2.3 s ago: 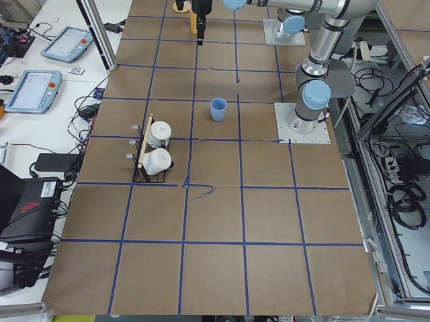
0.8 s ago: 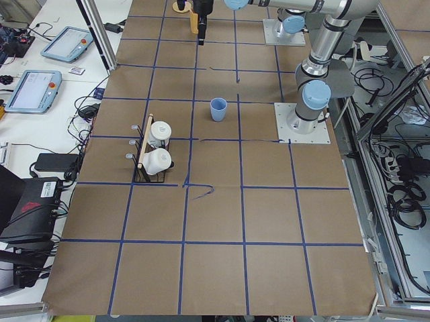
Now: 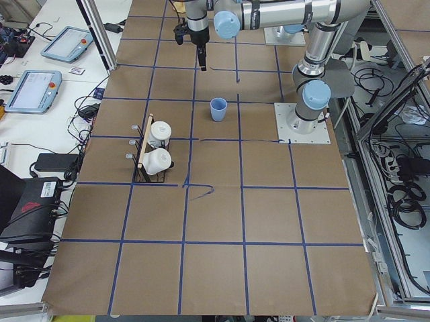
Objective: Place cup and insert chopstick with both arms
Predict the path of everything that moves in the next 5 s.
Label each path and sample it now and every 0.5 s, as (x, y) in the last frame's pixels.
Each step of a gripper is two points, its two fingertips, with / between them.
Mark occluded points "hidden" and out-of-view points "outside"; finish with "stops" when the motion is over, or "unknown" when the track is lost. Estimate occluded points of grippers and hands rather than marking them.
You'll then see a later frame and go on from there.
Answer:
light blue cup: (218, 109) (218, 109) (218, 109) (210, 100) (198, 88) (188, 77) (184, 70) (180, 64) (177, 58) stops
robot's left gripper: (204, 74)/(204, 61) (212, 96)/(213, 83) (218, 105)/(218, 94) (216, 102)/(216, 101) (201, 87)/(200, 86) (187, 68)/(187, 67) (180, 55)/(180, 54) (180, 52)/(180, 52) (177, 50)/(177, 41) (187, 42)/(188, 29) (207, 41)/(206, 28)
robot's right gripper: outside outside outside outside outside outside (184, 5)/outside (187, 8)/outside (187, 9)/(185, 1) (189, 8)/(187, 1) (189, 6)/(188, 3)

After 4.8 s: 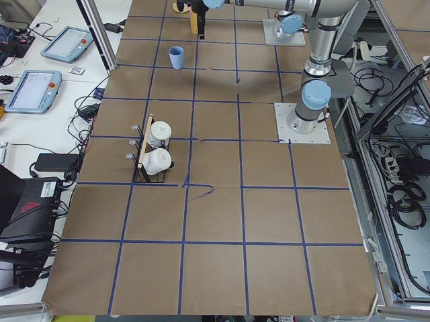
pink chopstick: hidden hidden hidden hidden hidden hidden hidden (171, 15) (172, 24) (174, 33) (176, 42)
robot's right gripper: (190, 6)/(188, 2) (189, 6)/(188, 4) (188, 7)/(188, 5) (187, 6)/(187, 5) outside outside outside (170, 2)/(170, 1) (170, 18)/(170, 17) (174, 27)/(174, 26) (174, 29)/(174, 26)

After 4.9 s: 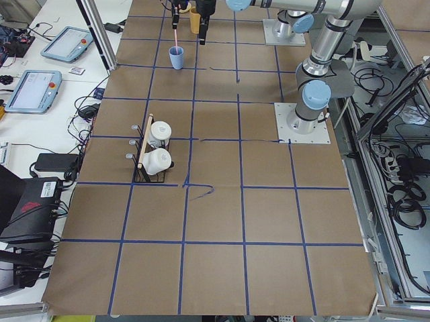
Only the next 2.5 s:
robot's right gripper: (174, 29)/(174, 27) (171, 17)/(171, 10) outside outside outside outside

